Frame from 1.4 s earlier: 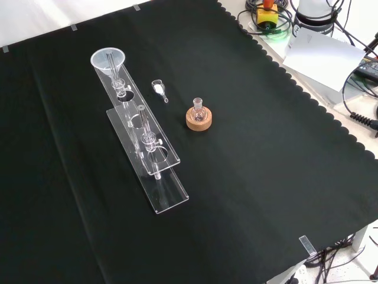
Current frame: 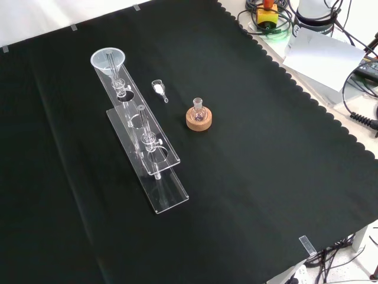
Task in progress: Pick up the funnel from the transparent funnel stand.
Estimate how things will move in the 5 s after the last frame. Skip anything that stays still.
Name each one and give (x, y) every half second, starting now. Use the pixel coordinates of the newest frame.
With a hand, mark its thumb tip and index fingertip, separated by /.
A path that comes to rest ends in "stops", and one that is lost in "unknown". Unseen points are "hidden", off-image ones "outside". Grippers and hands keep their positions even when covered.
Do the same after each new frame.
translucent plastic funnel: (108, 64) (108, 64) (108, 64) (108, 64) (108, 64) (108, 64) (108, 64) (108, 64) (108, 64) (109, 64) (108, 51)
white five-fingered robot hand: outside outside outside (137, 17)/(92, 5) (128, 40)/(76, 28) (130, 56)/(78, 50) (131, 61)/(77, 57) (131, 62)/(81, 59) (131, 64)/(84, 61) (131, 65)/(87, 63) (130, 54)/(84, 50)

